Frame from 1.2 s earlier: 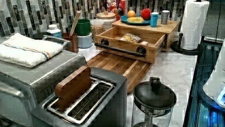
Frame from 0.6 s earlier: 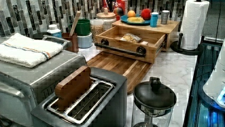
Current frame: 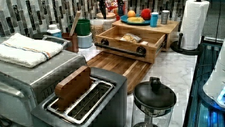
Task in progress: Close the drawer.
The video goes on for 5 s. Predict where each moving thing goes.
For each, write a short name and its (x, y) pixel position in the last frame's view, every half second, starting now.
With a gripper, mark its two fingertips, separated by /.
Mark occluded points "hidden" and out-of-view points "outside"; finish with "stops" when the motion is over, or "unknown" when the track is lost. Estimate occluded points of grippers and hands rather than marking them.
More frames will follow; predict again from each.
wooden drawer with black handle: (131, 43) (131, 43) (131, 43) (131, 43) (131, 43) (131, 43) (132, 41) (135, 39) (139, 36) (143, 34) (144, 33)
black robot gripper: (105, 19)/(121, 16) (101, 26)/(115, 23) (104, 42)/(113, 40) (107, 57)/(110, 56) (114, 65)/(116, 65) (120, 64)/(121, 63) (119, 58)/(121, 57) (120, 53)/(122, 53) (126, 48)/(127, 48) (131, 44)/(133, 44) (133, 43)/(134, 42)

